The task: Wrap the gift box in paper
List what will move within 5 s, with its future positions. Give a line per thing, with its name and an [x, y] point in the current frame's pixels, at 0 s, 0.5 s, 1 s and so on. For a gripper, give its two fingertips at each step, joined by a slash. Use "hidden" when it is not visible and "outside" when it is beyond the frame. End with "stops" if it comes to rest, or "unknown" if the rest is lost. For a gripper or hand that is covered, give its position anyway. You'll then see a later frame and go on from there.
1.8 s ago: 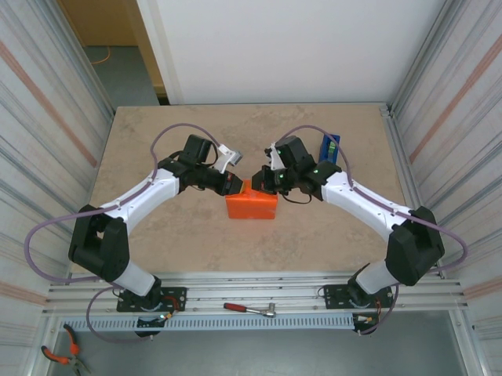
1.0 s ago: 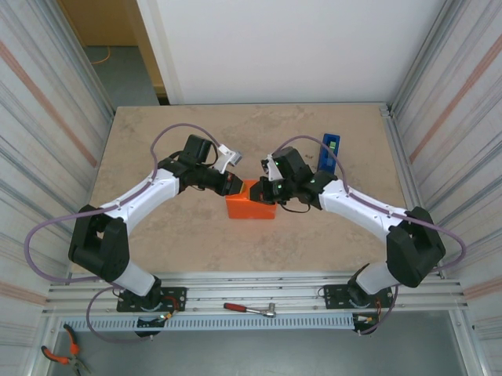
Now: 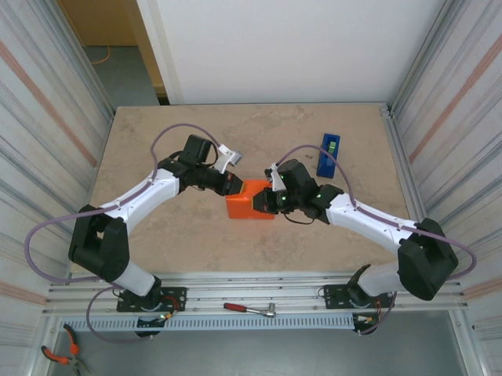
robot's left gripper: [245, 188]/[245, 188] [245, 187]/[245, 187] [245, 187]/[246, 187] [246, 188]/[246, 188] [246, 189]/[246, 189] [246, 188]/[246, 189] [246, 190]/[246, 190] [246, 190]/[247, 190] [239, 175]/[240, 175] [235, 179]/[236, 180] [236, 181]/[237, 182]
robot's right gripper: [252, 204]/[252, 204] [251, 201]/[251, 201] [261, 204]/[262, 204] [256, 198]/[256, 198] [253, 207]/[254, 207] [253, 203]/[253, 203] [259, 206]/[259, 206] [265, 188]/[266, 188] [252, 180]/[253, 180] [250, 178]/[250, 178] [248, 173]/[249, 173]

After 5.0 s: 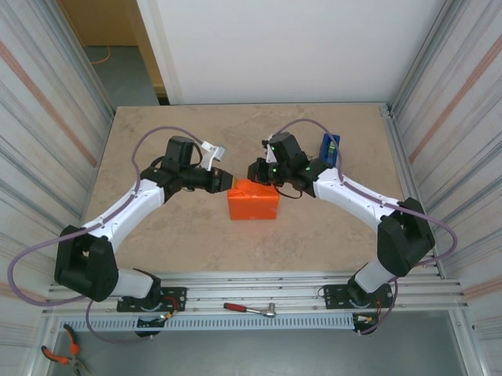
orange wrapped gift box: [253, 199] [253, 199] [253, 199] [253, 199] [253, 199] [253, 199] [253, 199] [253, 199] [253, 192] [253, 173] [253, 169]
robot's left gripper: [236, 181]/[237, 182] [240, 187]/[241, 188] [240, 189]/[241, 189] [232, 176]/[234, 177] [224, 184]/[226, 185] [220, 184]/[224, 186] [210, 190]/[230, 197] [217, 209]/[238, 216] [220, 203]/[241, 209] [218, 167]/[238, 170] [197, 137]/[220, 142]
robot's right gripper: [248, 173]/[249, 174] [247, 173]/[248, 173] [248, 178]/[249, 178] [252, 170]/[255, 171] [241, 187]/[242, 187] [245, 192]/[246, 192] [269, 184]/[284, 185] [276, 218]/[293, 219] [274, 210]/[290, 212] [271, 168]/[286, 174] [290, 147]/[313, 155]

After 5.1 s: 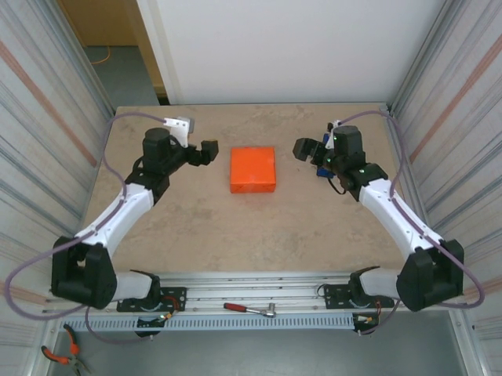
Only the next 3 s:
robot's left gripper: [190, 135]/[215, 141] [159, 157]/[188, 163] [156, 178]/[183, 183] [163, 175]/[187, 182] [165, 175]/[188, 182] [162, 174]/[186, 179] [157, 173]/[183, 177]
robot's right gripper: [299, 145]/[324, 152] [342, 154]/[370, 163] [345, 171]/[372, 179] [340, 176]/[366, 182] [340, 172]/[366, 176] [336, 174]/[361, 177] [336, 173]/[362, 176]

